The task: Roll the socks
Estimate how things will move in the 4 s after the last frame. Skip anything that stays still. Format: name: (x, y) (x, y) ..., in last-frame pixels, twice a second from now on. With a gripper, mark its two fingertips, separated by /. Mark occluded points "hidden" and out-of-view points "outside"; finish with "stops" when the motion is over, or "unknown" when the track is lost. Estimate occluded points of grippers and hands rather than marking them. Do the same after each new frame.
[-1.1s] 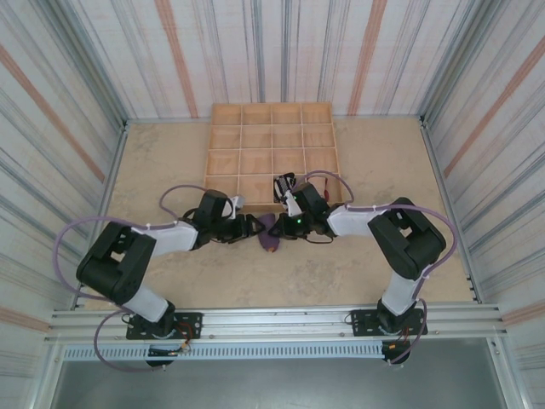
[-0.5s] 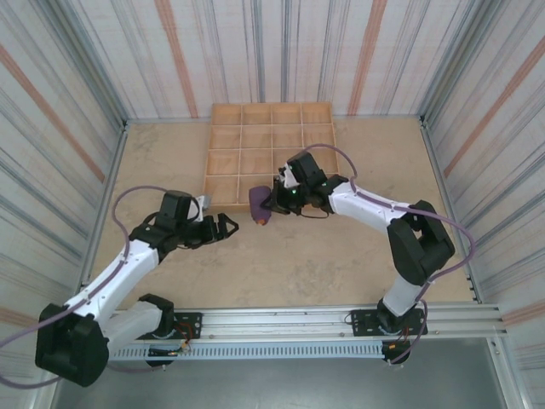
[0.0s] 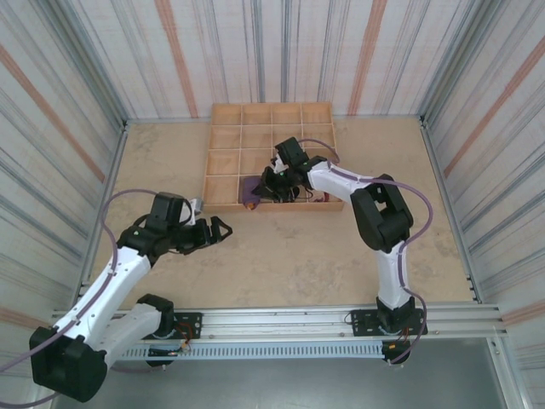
robot's left gripper: (208, 241)/(231, 231) (207, 241)/(230, 233) (206, 241)/(228, 233) (205, 241)/(227, 232) (204, 243)/(227, 233) (200, 233)/(224, 225) (174, 198)/(202, 194) (163, 200)/(193, 201) (171, 194)/(199, 197)
robot's right gripper: (254, 194)/(255, 195) (250, 191)/(252, 193) (251, 193)/(252, 194) (250, 194)/(252, 195) (237, 188)/(262, 194) (258, 172)/(287, 171) (352, 180)/(383, 185) (371, 201)/(400, 210) (369, 191)/(398, 196)

